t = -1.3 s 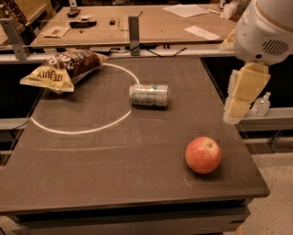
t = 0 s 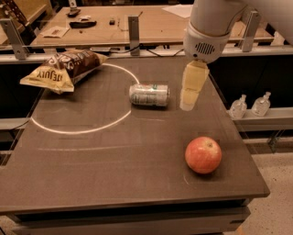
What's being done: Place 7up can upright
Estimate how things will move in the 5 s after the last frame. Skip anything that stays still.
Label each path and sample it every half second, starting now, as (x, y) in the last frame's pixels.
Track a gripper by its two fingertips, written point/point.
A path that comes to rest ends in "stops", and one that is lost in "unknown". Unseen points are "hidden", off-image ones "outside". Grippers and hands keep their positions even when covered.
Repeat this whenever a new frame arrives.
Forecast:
robot gripper: (186, 108)/(187, 93) (185, 107)/(186, 92) (182, 108)/(182, 93) (172, 108)/(173, 92) (163, 108)/(165, 91) (154, 108)/(157, 91) (146, 108)/(150, 90) (148, 110)/(152, 91) (150, 112)/(154, 92) (152, 113)/(155, 95) (155, 106)/(157, 92)

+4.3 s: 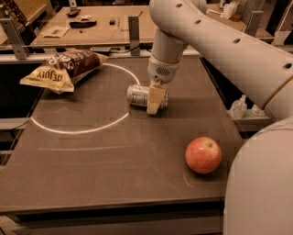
silver 7up can: (147, 97) (149, 95) (151, 86) (150, 78) (152, 71) (156, 72) (158, 75) (158, 81) (158, 86) (158, 90) (158, 93)
robot gripper: (152, 113)/(155, 93) (154, 110)/(156, 94) (157, 100)/(159, 87) (155, 94)/(156, 80) (157, 90)/(155, 75) (156, 92)/(156, 77) (156, 96)/(157, 80) (154, 101)/(156, 86) (153, 105)/(155, 89) (153, 109)/(155, 92) (153, 112)/(155, 95)

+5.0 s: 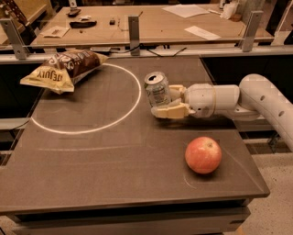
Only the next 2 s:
silver 7up can: (158, 93) (157, 95) (157, 96) (157, 99) (158, 102)
robot gripper: (153, 112)/(155, 95) (152, 113)/(154, 97) (151, 114)/(153, 98) (153, 121)/(152, 95) (155, 128)/(151, 93)

